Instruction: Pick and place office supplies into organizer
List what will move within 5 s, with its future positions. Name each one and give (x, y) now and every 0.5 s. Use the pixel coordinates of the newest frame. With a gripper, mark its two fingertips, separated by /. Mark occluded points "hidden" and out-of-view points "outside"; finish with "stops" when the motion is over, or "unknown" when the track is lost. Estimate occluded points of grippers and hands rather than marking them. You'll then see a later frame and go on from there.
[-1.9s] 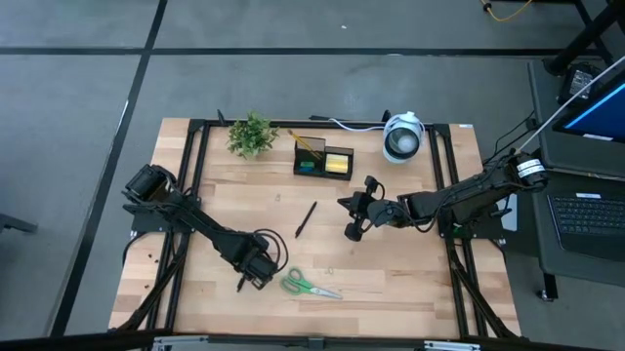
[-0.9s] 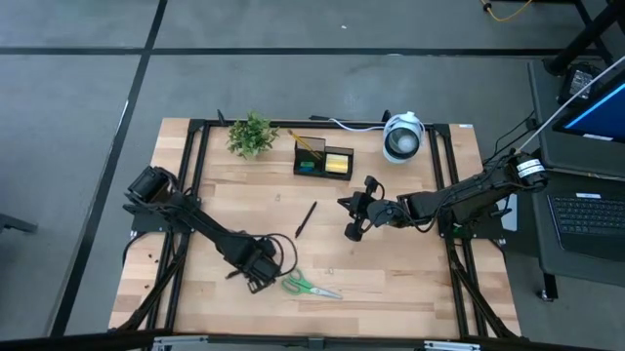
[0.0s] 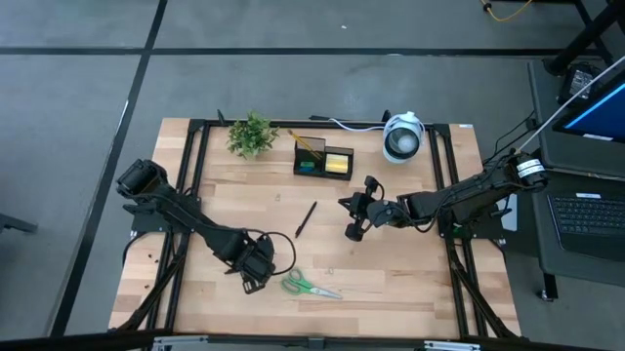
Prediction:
black pen: (245, 268) (245, 269) (246, 270) (246, 270) hidden hidden (276, 224) (286, 205) hidden (306, 146) (311, 134)
robot's left gripper: (252, 261)/(254, 267) (250, 265)/(251, 273) (250, 265)/(251, 272) (251, 265)/(251, 267) (256, 259)/(257, 261) (259, 248)/(259, 251) (277, 229)/(277, 231) (285, 203)/(286, 205) (304, 171)/(305, 174) (309, 147)/(309, 149) (312, 130)/(313, 132)

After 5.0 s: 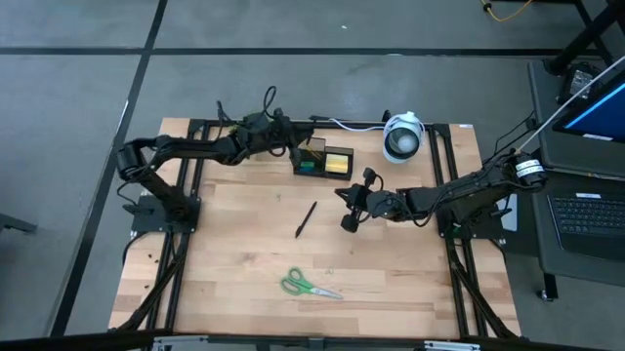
black pen: (311, 134) (317, 133) (318, 134) (321, 144) (322, 149) (319, 150) (310, 149) stops
robot's left gripper: (312, 130)/(313, 132) (318, 130)/(319, 132) (320, 134)/(321, 135) (324, 142)/(325, 144) (325, 145)/(326, 147) (323, 146)/(324, 148) (323, 144)/(325, 148) (325, 141)/(326, 146) (311, 169)/(312, 174) (306, 196)/(308, 202) (309, 214)/(310, 219)

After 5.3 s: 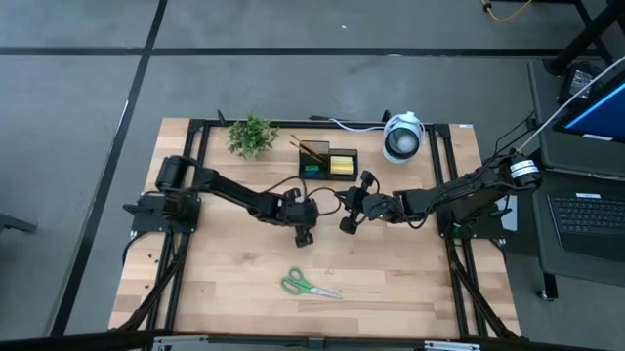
black pen: hidden hidden (291, 220) (291, 220) (292, 220) (291, 219) (289, 219) (285, 219) (280, 219) hidden (326, 175)
robot's left gripper: (310, 215)/(311, 220) (309, 217)/(310, 222) (288, 210)/(291, 213) (284, 206)/(288, 208) (285, 209)/(290, 211) (288, 209)/(292, 210) (287, 208)/(291, 210) (287, 211)/(290, 214) (291, 211)/(292, 213) (310, 199)/(311, 201) (329, 174)/(329, 176)

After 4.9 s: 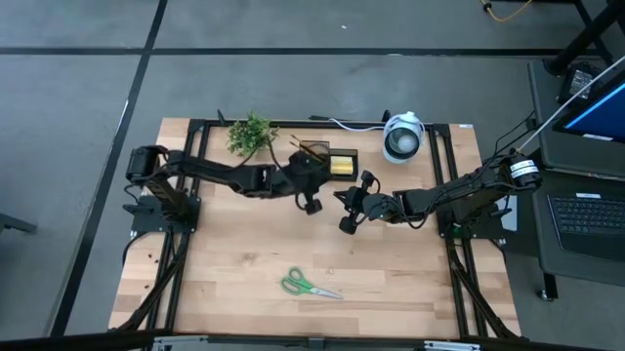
black pen: hidden (326, 164) (323, 142) (324, 133) (326, 135) (325, 135) (322, 140) (320, 145) (317, 149) stops
robot's left gripper: (325, 178)/(326, 180) (335, 157)/(336, 159) (325, 130)/(326, 132) (328, 127)/(329, 128) (330, 131)/(331, 132) (327, 127)/(328, 128) (327, 128)/(328, 130) (328, 131)/(330, 135) (330, 131)/(333, 136) (331, 151)/(332, 157) (301, 175)/(301, 181)
robot's right gripper: (333, 195)/(334, 193) (333, 195)/(334, 193) (332, 194)/(333, 193) (332, 194)/(333, 193) (332, 194)/(333, 193) (332, 194)/(333, 193) (332, 194)/(333, 193) (332, 194)/(333, 193) (332, 194)/(333, 193) (332, 195)/(333, 193) (328, 209)/(328, 207)

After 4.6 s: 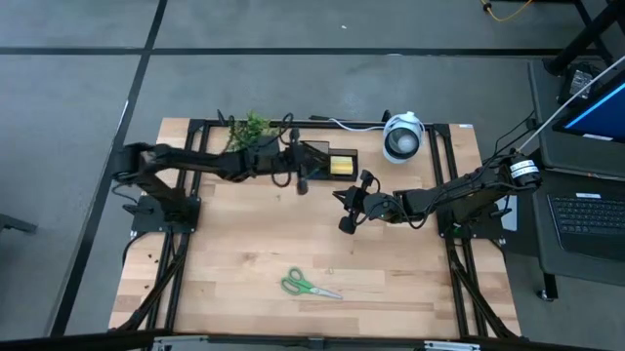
robot's left gripper: (327, 156)/(328, 162) (293, 178)/(294, 185) (288, 205)/(288, 211) (285, 227)/(284, 233) (277, 230)/(276, 236) stops
robot's right gripper: (332, 195)/(333, 193) (328, 209)/(328, 207) (333, 247)/(333, 245) (340, 266)/(339, 258) (337, 270)/(335, 257) (333, 276)/(332, 264) (332, 279)/(331, 266) (332, 275)/(331, 267) (332, 272)/(331, 266) (324, 266)/(323, 260) (325, 262)/(324, 255)

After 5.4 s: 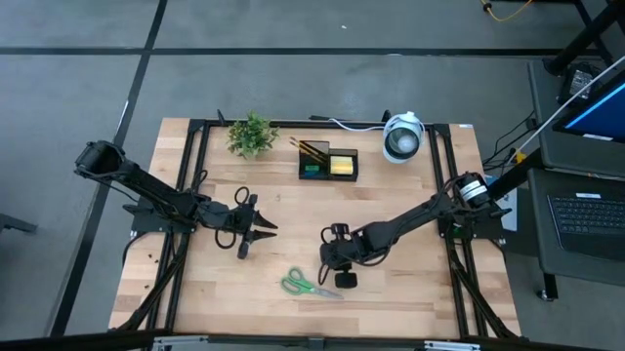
robot's right gripper: (329, 264)/(328, 257) (329, 269)/(328, 257) (329, 271)/(328, 259) (331, 268)/(331, 259) (332, 266)/(332, 260) (332, 265)/(332, 261) (328, 262)/(328, 257) (323, 246)/(323, 241) (315, 217)/(315, 211) (313, 184)/(313, 179) (316, 172)/(316, 168)

